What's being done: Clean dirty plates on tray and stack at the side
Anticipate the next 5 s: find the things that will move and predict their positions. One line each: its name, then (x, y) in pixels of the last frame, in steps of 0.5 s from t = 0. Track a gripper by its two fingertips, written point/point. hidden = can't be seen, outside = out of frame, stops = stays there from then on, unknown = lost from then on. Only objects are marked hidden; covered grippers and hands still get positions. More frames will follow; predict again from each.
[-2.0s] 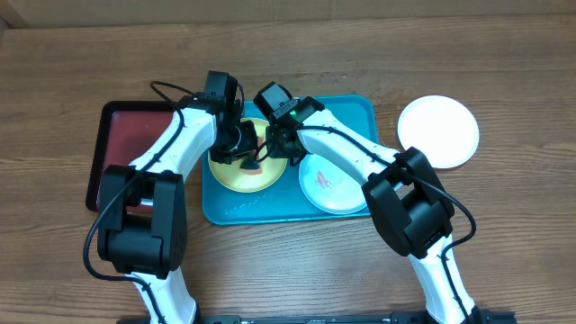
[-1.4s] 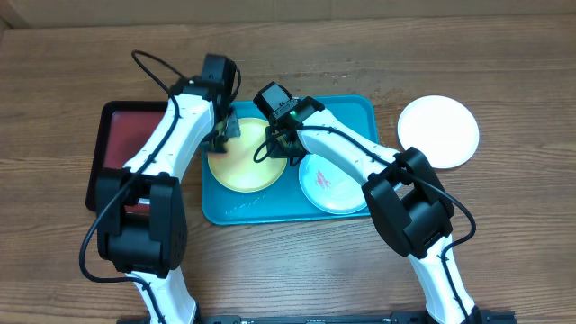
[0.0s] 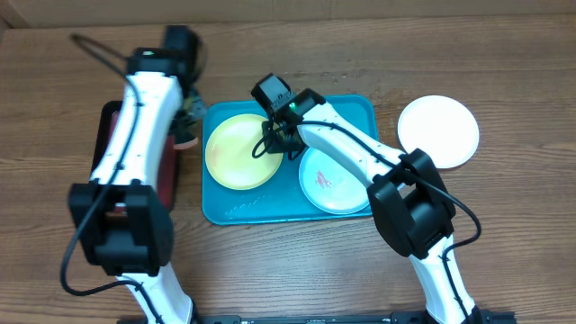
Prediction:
yellow plate: (244, 151) (267, 113) (265, 86) (291, 113) (408, 101) (447, 121) (438, 131) stops
light blue plate: (339, 175) (339, 175) (339, 175) (339, 175) (339, 175) (339, 175) (339, 175) (339, 175) (331, 175) (311, 177) (298, 165)
pink and green sponge: (184, 134) (149, 161) (150, 160) (151, 160) (152, 160) (152, 160) (152, 160) (152, 160) (152, 160) (152, 159) (170, 149)
robot's left gripper: (173, 129)/(173, 129) (143, 157)/(143, 156) (144, 156)/(145, 156) (146, 156)/(146, 156) (146, 156)/(146, 155) (147, 155)/(147, 155) (147, 155)/(147, 155) (147, 155)/(147, 155) (146, 155)/(147, 155) (147, 154)/(148, 154) (167, 145)/(167, 144)
robot's right gripper: (284, 140)/(284, 140) (306, 86)/(306, 86) (288, 73)/(288, 73) (332, 92)/(332, 92) (465, 108)/(465, 108) (479, 131)/(499, 143) (411, 127)/(432, 133) (356, 160)/(373, 152) (359, 169)/(373, 161) (340, 161)/(344, 160) (336, 162)/(336, 162)

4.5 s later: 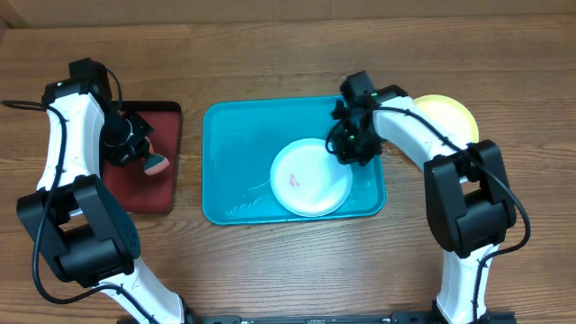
light blue plate: (311, 177) (298, 165) (287, 164) (275, 164) (264, 164) (263, 164) (262, 164) (260, 162) (256, 151) (273, 155) (288, 148)
pink and green sponge: (152, 159) (170, 149) (200, 156) (229, 162) (259, 168) (251, 167) (242, 166) (224, 164) (169, 155) (154, 167) (151, 168)
robot's left gripper: (147, 154)/(148, 154) (167, 145)/(167, 144) (226, 136)/(226, 136) (265, 155)/(265, 155) (252, 162)/(252, 162) (236, 152)/(237, 152) (264, 155)/(264, 155) (215, 156)/(215, 156) (163, 144)/(163, 144) (143, 164)/(146, 160) (130, 177)/(158, 146)
robot's right gripper: (340, 161)/(344, 160) (336, 162)/(336, 162) (312, 160)/(312, 160) (304, 163)/(305, 163) (304, 162)/(304, 162) (304, 162)/(304, 162) (303, 162)/(303, 162) (301, 162)/(301, 162) (297, 152)/(297, 152) (314, 144)/(314, 144) (325, 131)/(325, 131)

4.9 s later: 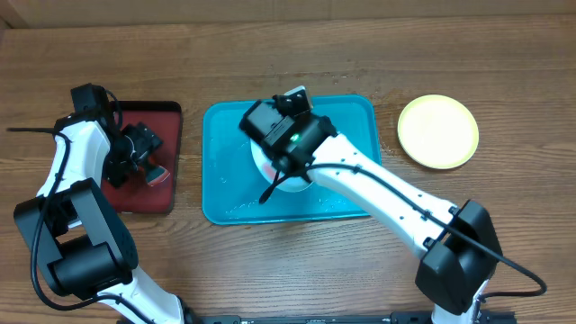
light blue plate: (285, 151) (296, 138) (296, 134) (309, 130) (383, 115) (442, 121) (439, 128) stops
robot's left gripper: (129, 176)/(157, 147) (129, 174)/(157, 143) (111, 151)/(141, 117) stops
robot's right gripper: (323, 135)/(323, 135) (317, 121)/(317, 121) (318, 117)/(318, 117) (337, 120)/(337, 120) (438, 126)/(438, 126) (481, 141)/(481, 141) (451, 133)/(484, 159) (425, 149)/(467, 172) (389, 199)/(437, 209) (388, 199)/(436, 208) (398, 179)/(445, 181)

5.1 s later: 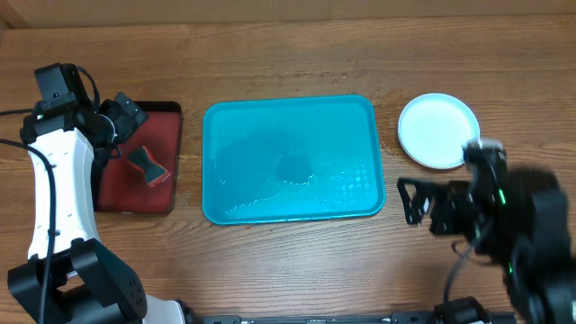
robot's left gripper: (111, 152)/(141, 117) (111, 151)/(141, 117) (111, 152)/(141, 117) (111, 151)/(141, 117) (111, 151)/(141, 117) (111, 151)/(141, 117) (111, 151)/(141, 117) (111, 151)/(141, 117) (111, 151)/(141, 117) (109, 154)/(139, 120) (127, 170)/(165, 143)
robot's right gripper: (402, 185)/(448, 185) (394, 197)/(438, 183) (409, 195)/(454, 184) (415, 185)/(462, 175) (411, 184)/(457, 173) (422, 182)/(468, 180) stops

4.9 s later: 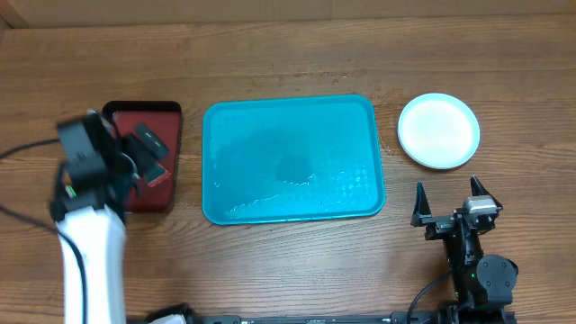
robot's left gripper: (121, 169)/(155, 138) (141, 187)/(186, 172) (146, 202)/(190, 189) (138, 186)/(184, 178) (143, 188)/(190, 182) (145, 194)/(193, 188) stops

